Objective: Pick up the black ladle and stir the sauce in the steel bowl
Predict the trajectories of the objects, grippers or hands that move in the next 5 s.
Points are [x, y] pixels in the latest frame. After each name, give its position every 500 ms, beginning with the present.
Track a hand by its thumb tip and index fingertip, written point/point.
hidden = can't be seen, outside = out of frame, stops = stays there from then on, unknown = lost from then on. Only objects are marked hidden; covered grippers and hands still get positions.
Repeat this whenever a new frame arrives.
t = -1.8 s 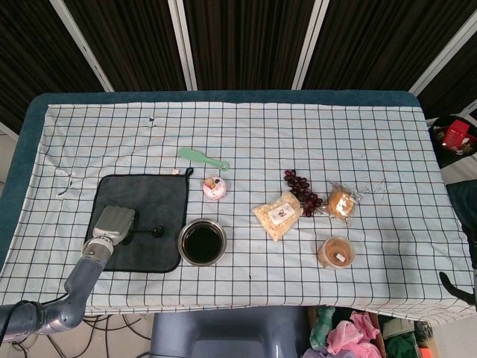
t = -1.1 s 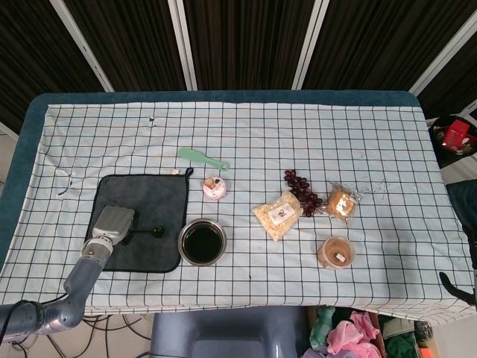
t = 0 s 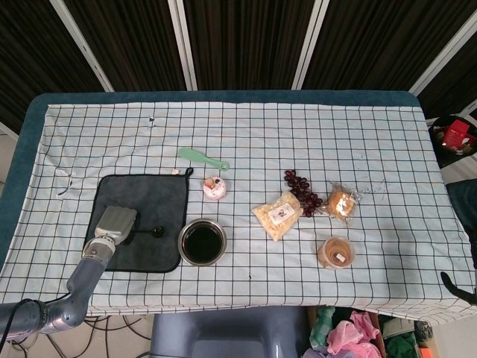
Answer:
black ladle: [143, 232] [143, 232] [142, 233] [142, 232] [149, 225] [171, 214] [206, 220] [213, 227] [205, 227] stops
left robot hand: [131, 233]/[133, 228] [131, 233]/[133, 228] [130, 232]/[133, 227] [132, 230]/[134, 225] [140, 222]/[143, 216] [160, 208]/[164, 202] [197, 208]/[199, 202] [204, 213]/[203, 206] [199, 213]/[195, 205] [197, 212]/[192, 205] [203, 213]/[195, 208]

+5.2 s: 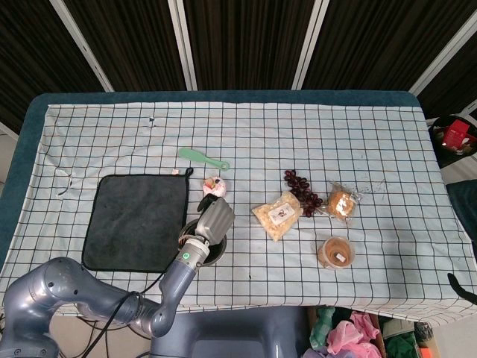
black ladle: [209, 229] [209, 235] [202, 238] [200, 231] [210, 234] [203, 239] [200, 230] [211, 234] [202, 237] [202, 232] [202, 232]
left robot hand: [207, 214]/[199, 210] [209, 221]/[202, 218] [199, 223]/[192, 221] [197, 216]/[190, 213] [211, 220]/[203, 217] [202, 225]/[194, 222] [198, 215]/[189, 212] [213, 221]/[205, 218] [199, 224]/[191, 221] [199, 217]/[190, 214] [203, 214]/[195, 204]

